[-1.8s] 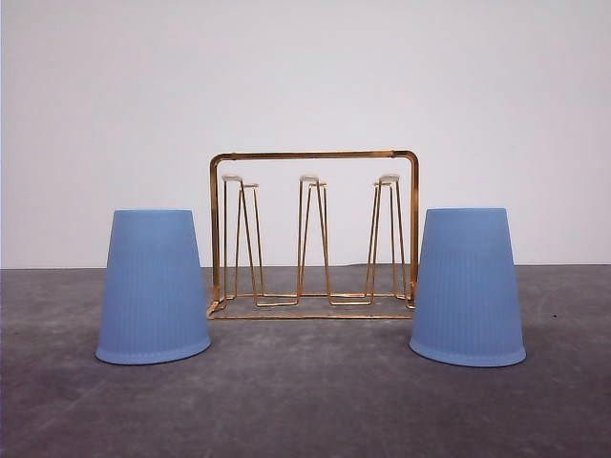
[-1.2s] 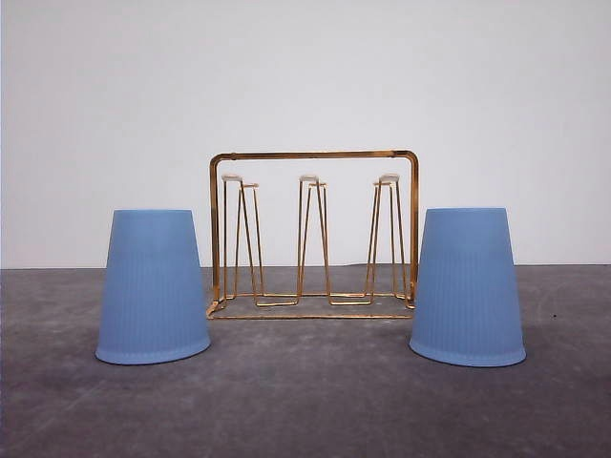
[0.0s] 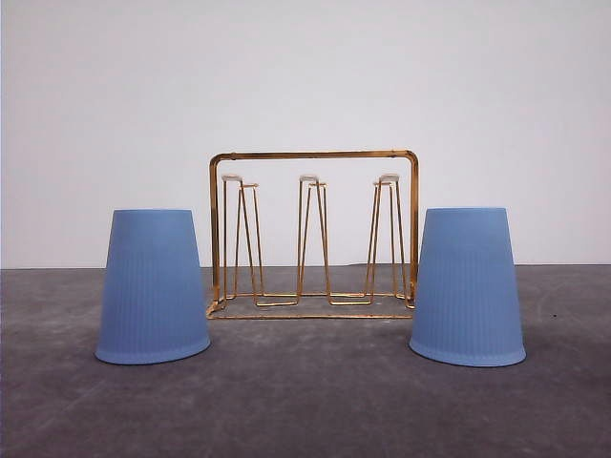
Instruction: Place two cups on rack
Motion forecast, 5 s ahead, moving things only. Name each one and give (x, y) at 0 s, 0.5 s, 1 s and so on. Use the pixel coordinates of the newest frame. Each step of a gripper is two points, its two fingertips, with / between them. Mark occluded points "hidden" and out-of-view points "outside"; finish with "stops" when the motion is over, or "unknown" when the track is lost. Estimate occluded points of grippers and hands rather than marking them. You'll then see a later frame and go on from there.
blue ribbed cup: (153, 287) (153, 287) (153, 287) (153, 287) (157, 271) (179, 166) (203, 103) (216, 173) (225, 227) stops
robot's left gripper: outside (11, 60)/(32, 34) (131, 123)/(164, 106) (178, 248)/(212, 241) (180, 273)/(198, 270) (182, 138)/(202, 129) (216, 99)/(235, 92) (236, 214)/(262, 209) (204, 166)/(238, 153) (102, 177)/(136, 160) (14, 164)/(54, 142)
robot's right gripper: outside outside outside outside (609, 61)/outside (609, 61)/outside (608, 56)/outside (608, 56)/outside (608, 56)/outside (571, 81)/(609, 104) (460, 193)/(506, 209)

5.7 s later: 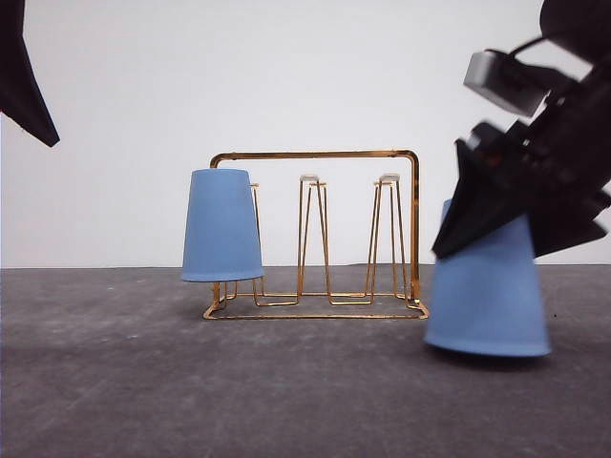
blue ribbed cup: (487, 279) (446, 104) (402, 129) (388, 226) stops
robot's left gripper: (14, 164)/(55, 141) (11, 164)/(52, 143) (12, 164)/(53, 143) (11, 164)/(52, 143) (11, 164)/(52, 143) (11, 165)/(52, 143) (12, 163)/(53, 142) (41, 148)/(41, 148) (41, 148)/(41, 148) outside outside
robot's right gripper: (438, 257)/(464, 266) (415, 69)/(440, 80) (369, 108)/(392, 115) (351, 213)/(385, 219) (357, 164)/(403, 178) (429, 42)/(477, 63) (536, 82)/(591, 107) (564, 87)/(566, 88) (562, 85)/(564, 86) (555, 73)/(557, 74) (555, 73)/(557, 74)

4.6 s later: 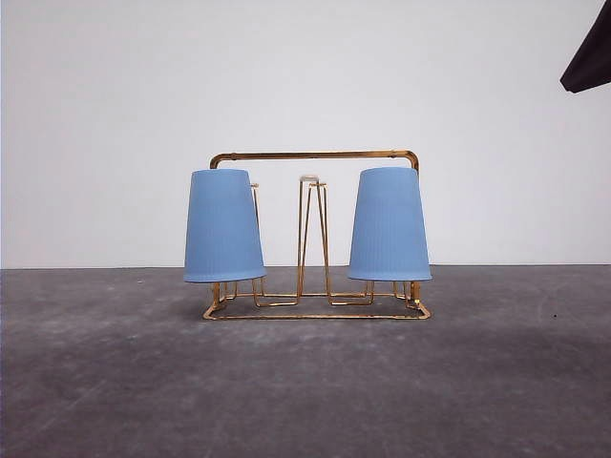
robot's right gripper: (555, 73)/(557, 74) (555, 73)/(557, 74) (555, 73)/(557, 74) (581, 74)/(583, 74) outside outside outside stops

